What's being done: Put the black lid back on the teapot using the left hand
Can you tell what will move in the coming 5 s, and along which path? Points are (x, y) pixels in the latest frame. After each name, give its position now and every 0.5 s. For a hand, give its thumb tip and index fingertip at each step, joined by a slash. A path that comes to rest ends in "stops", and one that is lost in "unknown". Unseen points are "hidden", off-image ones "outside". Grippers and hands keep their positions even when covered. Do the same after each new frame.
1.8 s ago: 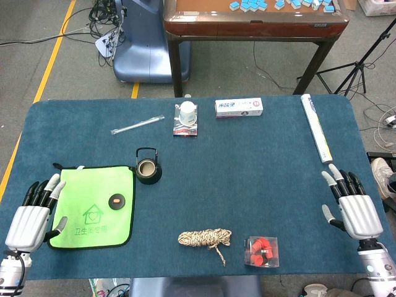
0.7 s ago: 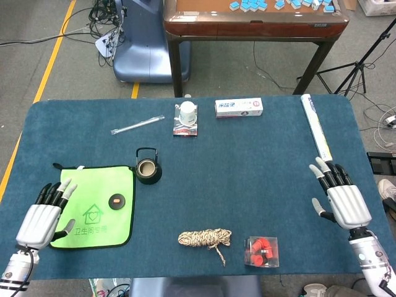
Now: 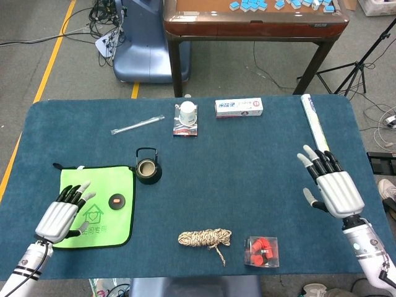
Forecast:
left robot hand: (87, 223)/(94, 194) (99, 220)/(108, 195) (105, 213)/(114, 191) (107, 212)/(116, 189) (109, 211)/(118, 188) (111, 211)/(119, 189) (112, 212)/(121, 191) stops
right robot hand: (305, 189)/(298, 155) (296, 183)/(288, 148) (290, 180)/(280, 145) (288, 179)/(278, 145) (286, 178)/(276, 145) (285, 178)/(275, 146) (286, 179)/(276, 146) stops

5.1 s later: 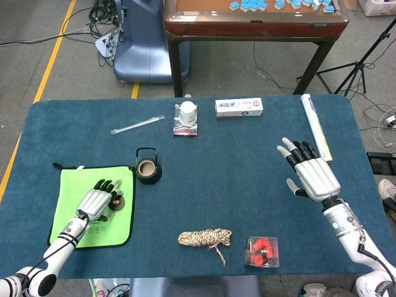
black teapot lid: (116, 203) (116, 204) (114, 204) (114, 201) (120, 197) (130, 195) (142, 191) (151, 186) (155, 179) (158, 173) (162, 168)
left robot hand: (113, 212)/(122, 194) (113, 213)/(121, 195) (111, 213)/(119, 194) (111, 211)/(119, 191) (116, 207)/(126, 187) (126, 205)/(136, 185) (137, 201)/(148, 182) (146, 195)/(158, 176) (151, 189)/(162, 170) (154, 182)/(165, 163) (157, 177)/(168, 159)
right robot hand: (288, 179)/(278, 147) (288, 179)/(278, 147) (286, 179)/(276, 147) (285, 179)/(275, 147) (285, 178)/(275, 145) (287, 177)/(277, 145) (288, 175)/(279, 143) (290, 172)/(282, 140) (292, 169)/(285, 136) (293, 165)/(286, 133) (292, 161)/(286, 128)

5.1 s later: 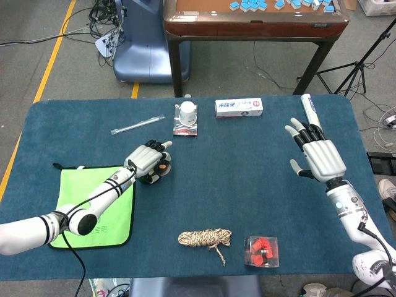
black teapot lid: (162, 167) (159, 163) (151, 162) (149, 163) (149, 162) (148, 163) (148, 165) stops
left robot hand: (158, 176)/(169, 158) (155, 172)/(166, 154) (147, 171)/(159, 153) (144, 172)/(156, 154) (145, 172)/(156, 154) (144, 173)/(155, 155) (143, 174)/(155, 156) (143, 176)/(154, 157) (142, 176)/(153, 158) (139, 178)/(150, 158) (134, 183)/(145, 162)
right robot hand: (292, 160)/(286, 127) (291, 160)/(285, 127) (286, 162)/(279, 128) (282, 163)/(276, 129) (282, 162)/(276, 129) (282, 162)/(276, 129) (282, 162)/(276, 129) (282, 163)/(275, 129) (281, 163)/(275, 129) (281, 163)/(274, 129) (280, 164)/(273, 131)

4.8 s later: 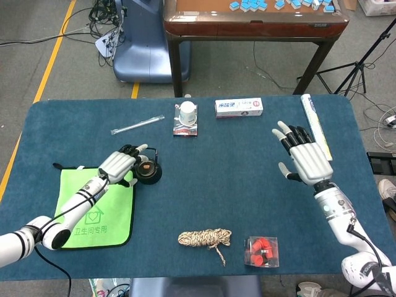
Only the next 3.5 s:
left robot hand: (136, 180)/(147, 159) (132, 187)/(142, 166) (134, 192)/(144, 171) (135, 193)/(145, 172) (135, 194)/(144, 173) (127, 194)/(137, 172) (101, 198)/(109, 172) (82, 219)/(88, 193)
right robot hand: (280, 163)/(273, 130) (280, 166)/(272, 133) (282, 169)/(275, 135) (285, 169)/(277, 136) (287, 170)/(279, 136) (291, 171)/(284, 137) (298, 186)/(293, 152) (308, 215)/(303, 181)

